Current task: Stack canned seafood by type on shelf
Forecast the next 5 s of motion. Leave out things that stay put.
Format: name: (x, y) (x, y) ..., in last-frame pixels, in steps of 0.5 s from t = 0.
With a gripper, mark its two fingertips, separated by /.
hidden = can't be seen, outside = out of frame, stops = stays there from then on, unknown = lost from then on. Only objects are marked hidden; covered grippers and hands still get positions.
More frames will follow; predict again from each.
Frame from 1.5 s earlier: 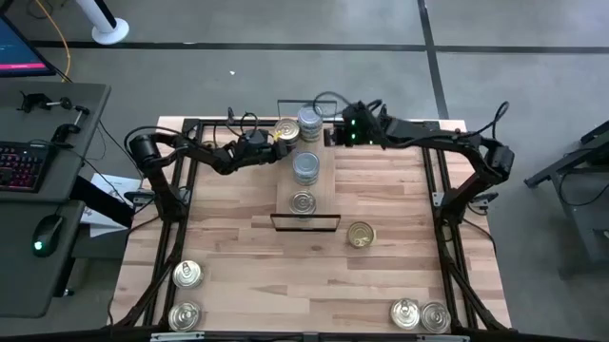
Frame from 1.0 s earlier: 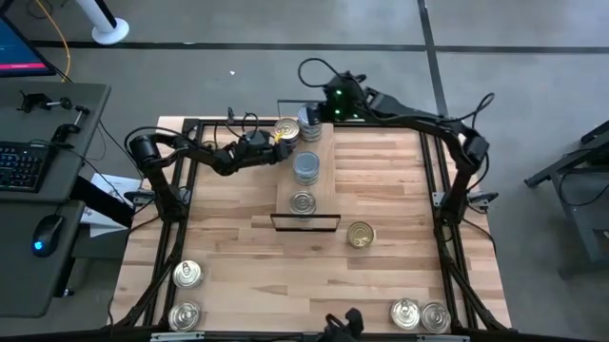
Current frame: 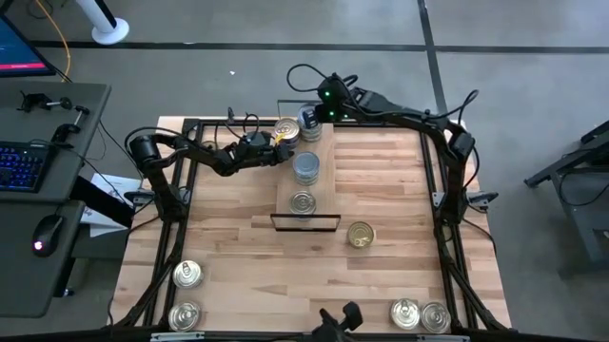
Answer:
robot's left gripper: (293, 154)/(293, 154) (293, 154)/(293, 154) (295, 153)/(295, 153) (292, 155)/(292, 155) (267, 137)/(267, 137) (275, 142)/(275, 142) (275, 142)/(275, 142) (278, 140)/(278, 140) (279, 143)/(279, 143) (266, 164)/(266, 164) (266, 166)/(266, 166)
robot's right gripper: (315, 114)/(315, 114) (320, 121)/(320, 121) (323, 123)/(323, 123) (334, 114)/(334, 114) (341, 110)/(341, 110) (341, 110)/(341, 110) (341, 110)/(341, 110) (341, 110)/(341, 110) (344, 118)/(344, 118) (336, 178)/(336, 178) (324, 181)/(324, 181)

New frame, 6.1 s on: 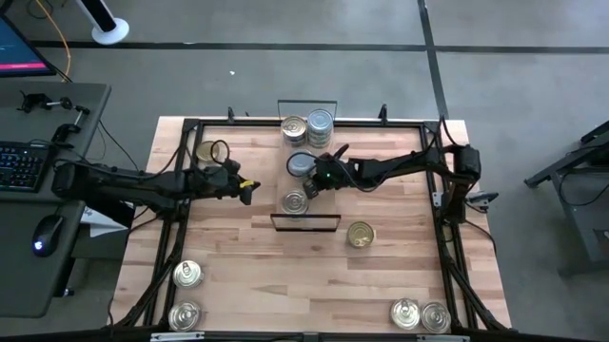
short blue can stack: (302, 167) (298, 161) (295, 156) (293, 154) (292, 154) (293, 152) stops
robot's left gripper: (260, 184)/(260, 184) (259, 184)/(259, 184) (258, 180)/(258, 180) (257, 174)/(257, 174) (276, 179)/(276, 179) (286, 174)/(286, 174) (286, 165)/(286, 165) (280, 197)/(280, 197) (281, 209)/(281, 209) (284, 212)/(284, 212) (286, 216)/(286, 216)
robot's right gripper: (310, 180)/(310, 180) (307, 170)/(307, 170) (305, 166)/(305, 166) (305, 160)/(305, 160) (327, 147)/(327, 147) (355, 138)/(355, 138) (356, 139)/(356, 139) (361, 169)/(361, 169) (362, 189)/(362, 189) (360, 188)/(360, 188) (358, 187)/(358, 187)

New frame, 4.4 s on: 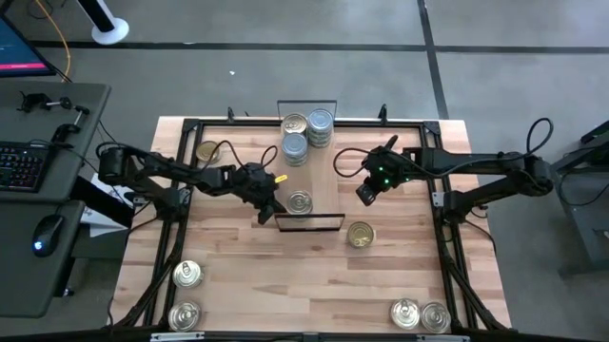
silver pull-tab can: (299, 204) (299, 204) (306, 202) (314, 199) (319, 198) (319, 198) (319, 198) (312, 198) (306, 196) (312, 193) (326, 187)
robot's left gripper: (285, 212)/(285, 212) (284, 215)/(284, 215) (293, 216)/(293, 216) (302, 205)/(302, 205) (299, 193)/(299, 193) (283, 193)/(283, 193) (276, 189)/(276, 189) (277, 195)/(277, 195) (284, 203)/(284, 203) (298, 203)/(298, 203) (315, 196)/(315, 196)
robot's right gripper: (360, 189)/(360, 189) (358, 187)/(358, 187) (356, 186)/(356, 186) (352, 184)/(352, 184) (352, 189)/(352, 189) (353, 193)/(353, 193) (340, 205)/(340, 205) (327, 214)/(327, 214) (318, 202)/(318, 202) (337, 195)/(337, 195) (346, 196)/(346, 196)

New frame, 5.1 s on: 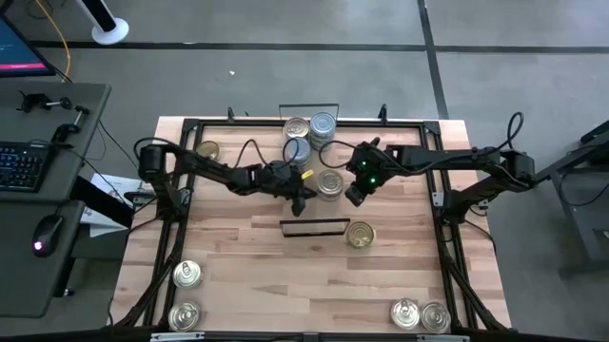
silver pull-tab can: (329, 185) (329, 185) (329, 184) (323, 166) (322, 163) (323, 163) (323, 159) stops
robot's left gripper: (316, 195)/(316, 195) (290, 187)/(290, 187) (261, 161)/(261, 161) (258, 161)/(258, 161) (257, 163)/(257, 163) (253, 166)/(253, 166) (252, 167)/(252, 167) (252, 167)/(252, 167) (257, 181)/(257, 181) (257, 206)/(257, 206) (276, 269)/(276, 269)
robot's right gripper: (347, 197)/(347, 197) (341, 199)/(341, 199) (333, 201)/(333, 201) (331, 180)/(331, 180) (331, 176)/(331, 176) (325, 183)/(325, 183) (326, 174)/(326, 174) (327, 170)/(327, 170) (371, 207)/(371, 207) (395, 272)/(395, 272) (411, 323)/(411, 323)

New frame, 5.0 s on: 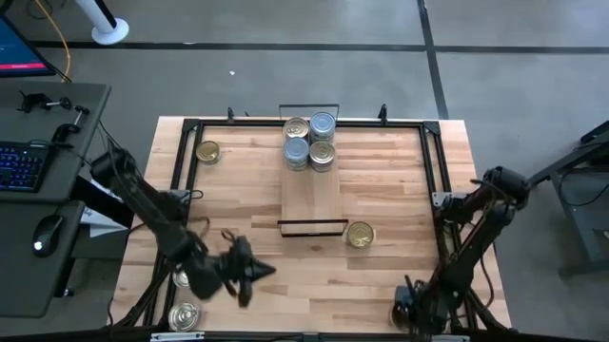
silver can with blue label: (404, 314) (349, 289) (324, 274) (324, 274) (324, 274) (319, 281) (315, 289) (313, 295) hidden hidden hidden
robot's left gripper: (276, 269)/(276, 269) (286, 278)/(286, 278) (310, 282)/(310, 282) (317, 278)/(317, 278) (314, 272)/(314, 272) (313, 273)/(313, 273) (299, 281)/(299, 281) (267, 279)/(267, 279) (269, 278)/(269, 278) (270, 269)/(270, 269) (249, 229)/(249, 229)
robot's right gripper: (411, 323)/(411, 323) (353, 297)/(353, 297) (332, 286)/(332, 286) (350, 281)/(350, 281) (339, 270)/(339, 270) (334, 276)/(334, 276) (321, 276)/(321, 276) (321, 299)/(315, 289) (323, 296)/(308, 280) (319, 288)/(310, 277) (350, 282)/(346, 270)

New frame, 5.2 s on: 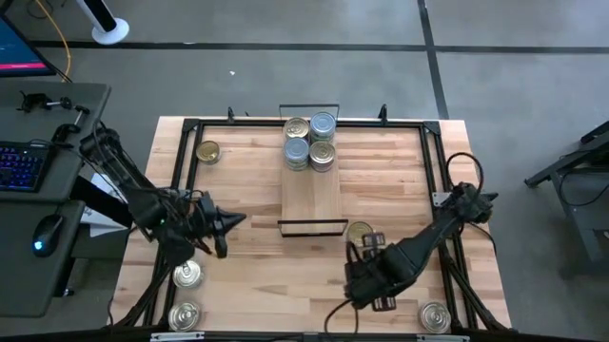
robot's left gripper: (246, 216)/(246, 216) (250, 197)/(250, 197) (254, 177)/(254, 177) (253, 175)/(253, 175) (251, 174)/(251, 174) (251, 173)/(251, 173) (252, 160)/(252, 160) (259, 185)/(259, 185) (250, 221)/(250, 221) (197, 269)/(197, 269) (188, 276)/(188, 276)
robot's right gripper: (371, 277)/(369, 264) (374, 201)/(376, 190) (332, 150)/(331, 140) (325, 152)/(324, 142) (324, 160)/(322, 143) (325, 164)/(323, 145) (325, 159)/(328, 138) (370, 188)/(370, 187) (368, 242)/(368, 242) (355, 250)/(355, 250) (348, 247)/(348, 247)

